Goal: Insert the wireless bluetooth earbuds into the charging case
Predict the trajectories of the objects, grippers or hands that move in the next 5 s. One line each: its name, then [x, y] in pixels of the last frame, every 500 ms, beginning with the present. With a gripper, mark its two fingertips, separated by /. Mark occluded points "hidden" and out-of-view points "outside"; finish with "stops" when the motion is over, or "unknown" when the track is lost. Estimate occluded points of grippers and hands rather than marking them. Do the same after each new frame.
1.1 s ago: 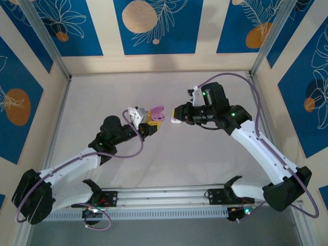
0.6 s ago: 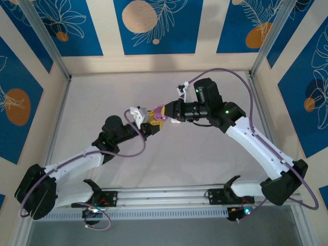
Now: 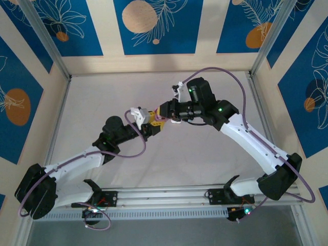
robot's left gripper: [161, 116]/[164, 121] [161, 116]/[164, 121] [161, 116]/[165, 121] [161, 116]/[165, 121] [161, 115]/[165, 121] [161, 115]/[164, 121] [161, 115]/[164, 121] [161, 115]/[164, 120] [160, 115]/[163, 121] [163, 122]/[165, 128] [162, 120]/[165, 126]
robot's right gripper: [157, 113]/[160, 114] [156, 114]/[159, 114] [157, 114]/[160, 115] [157, 115]/[161, 115] [157, 114]/[161, 114] [157, 115]/[162, 116] [158, 115]/[162, 116] [159, 114]/[163, 114] [177, 100]/[182, 101] [175, 97]/[181, 102] [162, 109]/[169, 112]

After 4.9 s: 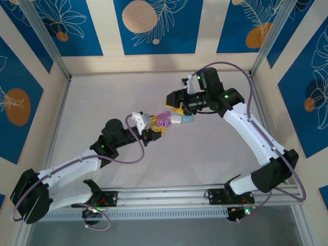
purple charging case: [163, 119] [163, 118] [165, 115] [165, 115] [177, 121] [173, 140] [175, 140] [177, 141] stops
robot's left gripper: [162, 121]/[165, 127] [162, 117]/[165, 123] [165, 114]/[168, 120] [165, 113]/[169, 122] [151, 113]/[162, 128] [135, 114]/[151, 126] [134, 115]/[151, 126] [132, 114]/[150, 125] [104, 112]/[124, 114] [101, 111]/[120, 112] [95, 104]/[115, 105]
robot's right gripper: [164, 104]/[171, 109] [165, 115]/[171, 119] [164, 115]/[166, 120] [167, 115]/[168, 118] [177, 121]/[179, 124] [172, 138]/[175, 141] [175, 139]/[177, 141] [182, 138]/[190, 144] [210, 120]/[224, 122] [204, 119]/[216, 116] [206, 115]/[222, 114]

